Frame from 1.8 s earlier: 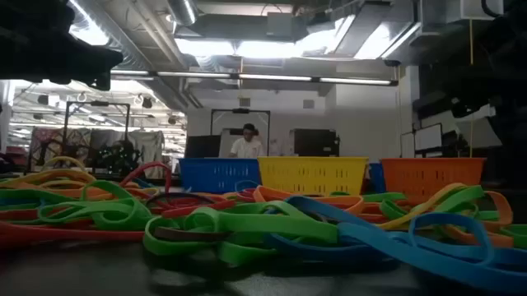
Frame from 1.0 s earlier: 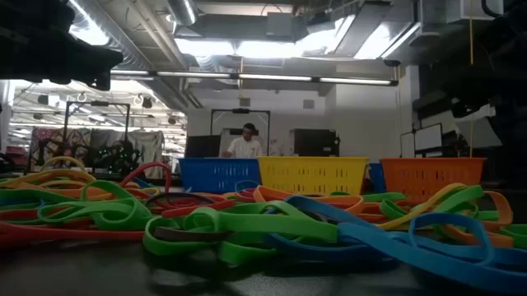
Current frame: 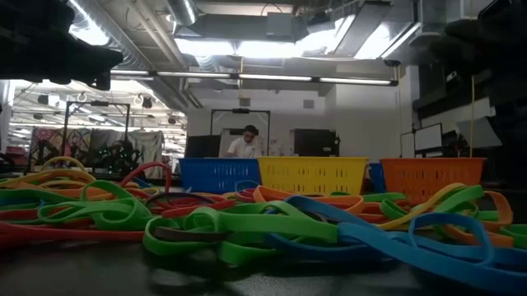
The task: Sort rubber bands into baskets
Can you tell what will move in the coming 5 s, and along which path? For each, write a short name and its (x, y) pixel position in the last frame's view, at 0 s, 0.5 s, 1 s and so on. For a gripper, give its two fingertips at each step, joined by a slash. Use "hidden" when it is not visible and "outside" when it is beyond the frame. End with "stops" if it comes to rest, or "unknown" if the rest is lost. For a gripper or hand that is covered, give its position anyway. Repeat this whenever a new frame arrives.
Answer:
green rubber band: hidden hidden hidden hidden hidden hidden hidden hidden hidden (418, 163) (410, 150)
robot's right gripper: (443, 33)/(428, 48) (437, 34)/(424, 49) (417, 29)/(405, 44) (426, 57)/(407, 74) (438, 149)/(413, 160) (424, 184)/(402, 187) (439, 202)/(411, 199) (449, 223)/(423, 220) (420, 198)/(417, 198) (404, 125)/(404, 125) (395, 111)/(395, 111)

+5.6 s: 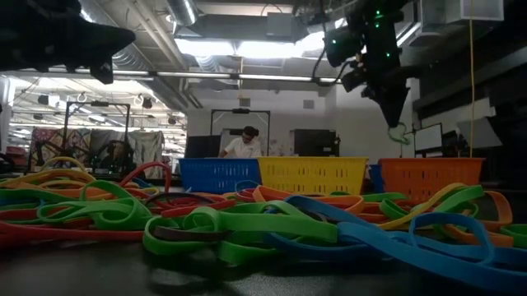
green rubber band: hidden hidden hidden hidden hidden (152, 171) (220, 105) (242, 61) (246, 51) (243, 55) (244, 59)
robot's left gripper: (135, 36)/(134, 35) (154, 35)/(154, 34) (177, 88)/(176, 85) (135, 165)/(131, 164) (125, 196)/(122, 198) (154, 159)/(154, 159) (221, 91)/(221, 91) (240, 58)/(241, 58) (244, 48)/(244, 47) stops
robot's right gripper: (394, 127)/(393, 127) (387, 129)/(383, 129) (385, 129)/(381, 130) (385, 129)/(381, 130) (385, 129)/(381, 130) (349, 119)/(347, 124) (279, 72)/(275, 78) (256, 45)/(253, 50) (252, 45)/(255, 54) (244, 66)/(247, 76) (246, 71)/(247, 72)

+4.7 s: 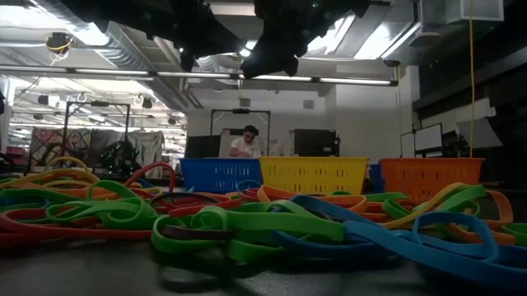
green rubber band: (242, 57) (246, 60) (287, 77) hidden hidden hidden hidden hidden hidden hidden hidden
green rubber band: hidden hidden hidden hidden hidden hidden hidden hidden hidden (164, 131) (200, 95)
robot's left gripper: (244, 47)/(245, 46) (244, 48)/(244, 47) (237, 66)/(241, 57) (220, 96)/(223, 87) (175, 129)/(177, 122) (154, 138)/(154, 132) (70, 169)/(68, 166) (56, 196)/(52, 194) (57, 198)/(57, 198) (129, 154)/(129, 154) (224, 73)/(224, 73)
robot's right gripper: (245, 70)/(247, 76) (249, 74)/(249, 74) (288, 90)/(288, 90) (378, 125)/(378, 125) (390, 127)/(390, 127) (397, 125)/(398, 127) (392, 126)/(393, 128) (386, 127)/(387, 128) (362, 117)/(363, 123) (308, 91)/(306, 97) (278, 44)/(274, 54)

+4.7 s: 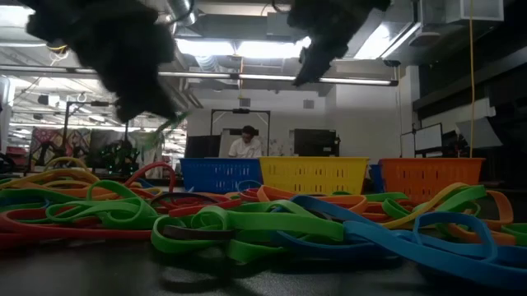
green rubber band: (164, 131) (225, 71) (233, 54) (233, 51) (234, 54) (291, 69) hidden hidden hidden hidden hidden
robot's left gripper: (182, 116)/(182, 116) (233, 60)/(233, 60) (240, 38)/(240, 38) (240, 39)/(240, 39) (240, 40)/(240, 39) (232, 70)/(235, 62) (222, 93)/(226, 84) (219, 96)/(222, 87) (194, 99)/(191, 85) (43, 159)/(26, 143) outside
robot's right gripper: (297, 75)/(294, 82) (260, 28)/(259, 40) (241, 51)/(245, 61) (216, 55)/(221, 64) (230, 70)/(231, 71) (294, 79)/(294, 79) (367, 118)/(367, 118) (399, 148)/(399, 148) (393, 149)/(395, 150) (385, 149)/(388, 150) (385, 149)/(388, 150)

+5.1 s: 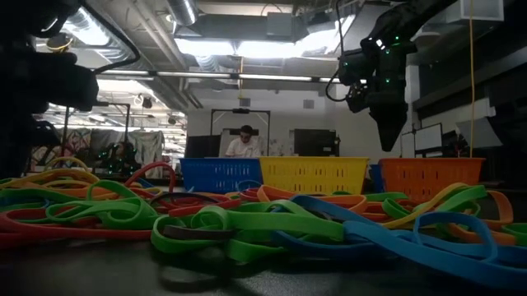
green rubber band: hidden hidden (85, 130) (178, 81) (214, 78) (222, 79) (220, 77) (219, 76) (228, 73) (271, 88) (338, 109)
robot's left gripper: outside outside (83, 108)/(82, 108) (188, 87)/(188, 86) (215, 86)/(215, 86) (222, 81)/(222, 81) (222, 81)/(222, 81) (222, 81)/(222, 81) (221, 83)/(221, 81) (217, 82)/(217, 81) (217, 81)/(217, 80)
robot's right gripper: (385, 149)/(388, 150) (385, 149)/(388, 150) (350, 130)/(352, 139) (296, 89)/(293, 99) (270, 68)/(270, 76) (242, 78)/(244, 80) (229, 84)/(232, 82) (224, 73)/(228, 73) (226, 73)/(226, 73) (275, 75)/(275, 75) (355, 113)/(355, 113)

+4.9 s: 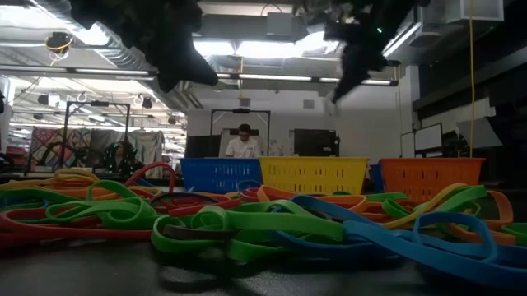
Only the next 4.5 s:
green rubber band: (332, 107) (364, 120) (384, 127) hidden hidden hidden hidden hidden hidden hidden
red rubber band: hidden hidden hidden hidden hidden hidden (237, 148) (257, 107) hidden hidden
robot's left gripper: (217, 81)/(217, 80) (225, 90)/(225, 89) (225, 133)/(226, 127) (221, 180)/(222, 178) (214, 202)/(212, 203) (210, 202)/(210, 202) (250, 131)/(250, 131) (255, 109)/(255, 109) (239, 128)/(240, 128) (233, 134)/(236, 132)
robot's right gripper: (339, 104)/(339, 104) (383, 127)/(383, 127) (391, 129)/(391, 129) (390, 129)/(391, 129) (390, 129)/(390, 129) (388, 128)/(388, 129) (383, 116)/(382, 123) (404, 93)/(391, 105) (475, 58)/(444, 73) outside

